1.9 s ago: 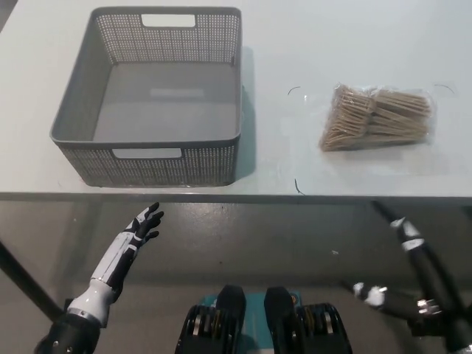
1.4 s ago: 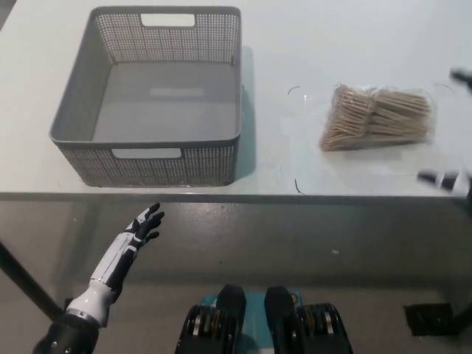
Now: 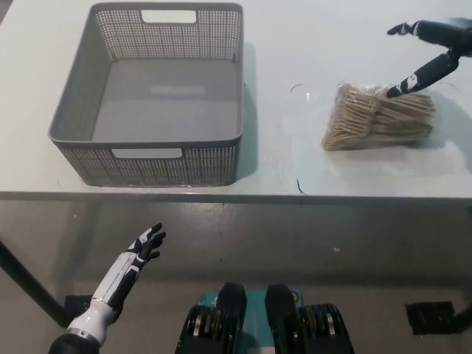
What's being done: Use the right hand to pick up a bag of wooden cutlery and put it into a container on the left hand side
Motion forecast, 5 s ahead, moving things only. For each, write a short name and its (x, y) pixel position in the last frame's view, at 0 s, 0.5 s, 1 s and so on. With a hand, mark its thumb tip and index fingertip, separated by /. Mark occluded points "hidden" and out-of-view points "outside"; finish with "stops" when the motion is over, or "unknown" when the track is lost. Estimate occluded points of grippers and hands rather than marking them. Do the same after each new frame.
clear bag of wooden cutlery: (377, 119) (377, 119) (376, 119) (375, 121) (373, 124) (369, 126) (363, 124) (357, 115) (360, 98) (357, 68) (304, 6)
left robot hand: (138, 240)/(161, 224) (142, 244)/(165, 229) (148, 243)/(171, 229) (153, 243)/(176, 229) (156, 244)/(180, 230) (159, 240)/(183, 226) (163, 232)/(187, 219) (164, 232)/(189, 219) (164, 238)/(188, 226) (164, 245)/(188, 233) (164, 252)/(188, 240)
right robot hand: (387, 95)/(388, 32) (375, 117)/(375, 62) (384, 137)/(387, 86) (383, 146)/(390, 95) (370, 148)/(379, 97) (359, 148)/(367, 99) (353, 142)/(362, 97) (346, 132)/(364, 88) (348, 105)/(376, 82) (348, 65)/(381, 63) (311, 2)/(332, 0)

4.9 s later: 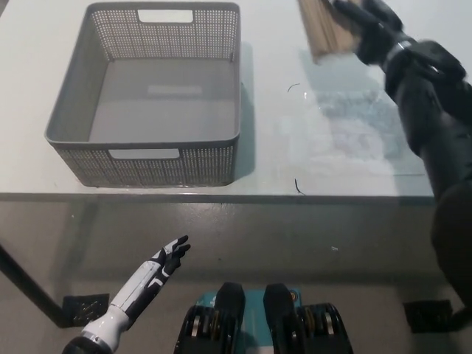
clear bag of wooden cutlery: (324, 7) (221, 1) (151, 33) (137, 64) (141, 96) (144, 126) stops
left robot hand: (163, 249)/(187, 237) (168, 263)/(192, 251) (174, 264)/(199, 253) (182, 260)/(207, 251) (189, 258)/(215, 250) (195, 259)/(221, 251) (200, 257)/(226, 251) (198, 262)/(223, 255) (187, 275)/(212, 265) (171, 286)/(192, 269) (166, 294)/(186, 273)
right robot hand: (333, 2)/(354, 0) (225, 0)/(243, 0) (142, 29)/(185, 17) (126, 74)/(165, 41) (137, 95)/(163, 54) (151, 97)/(166, 55) (188, 60)/(210, 23) (293, 27)/(317, 17) (338, 173)/(365, 121) (335, 299)/(360, 253) (293, 318)/(318, 278)

